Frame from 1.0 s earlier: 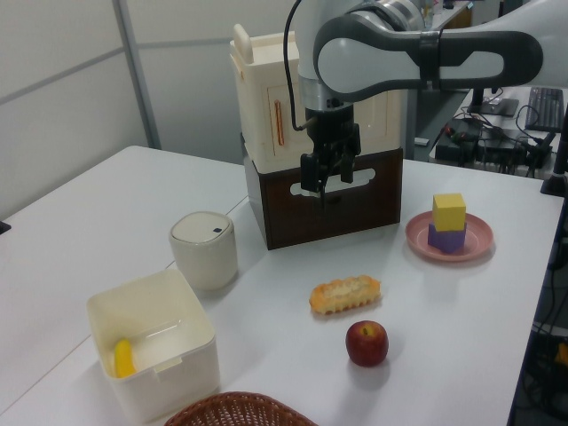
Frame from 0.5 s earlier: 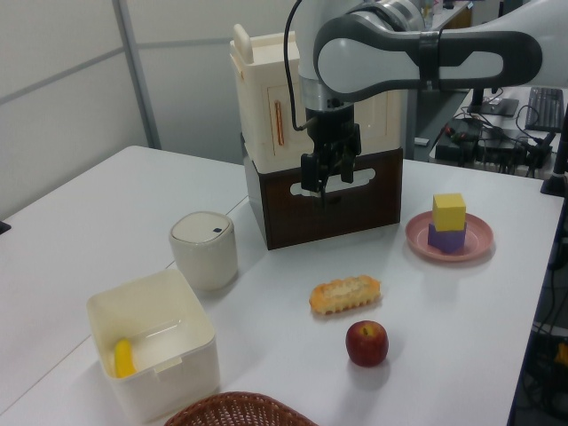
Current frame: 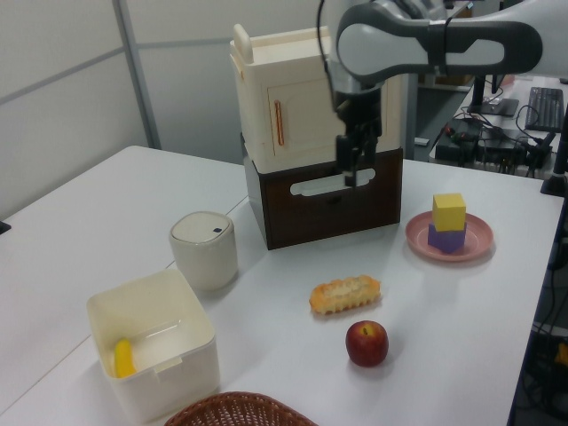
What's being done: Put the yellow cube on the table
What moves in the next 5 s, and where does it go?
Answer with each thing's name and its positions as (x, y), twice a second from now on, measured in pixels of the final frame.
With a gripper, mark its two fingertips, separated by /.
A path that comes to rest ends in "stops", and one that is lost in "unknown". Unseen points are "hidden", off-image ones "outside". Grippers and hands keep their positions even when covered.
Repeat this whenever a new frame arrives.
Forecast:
yellow cube: (449, 212) (449, 212) (449, 212) (449, 212) (449, 212) (449, 212) (444, 207) (423, 205) (355, 236) (297, 284) (292, 329)
gripper: (370, 164)/(351, 186) (419, 147)/(414, 169) (458, 153)/(461, 171) (457, 175)/(459, 193) (456, 192)/(459, 209) (455, 198)/(458, 215) (456, 197)/(458, 208) (430, 196)/(432, 207) (366, 226)/(362, 238) (307, 273)/(297, 290) (294, 281)/(273, 308)

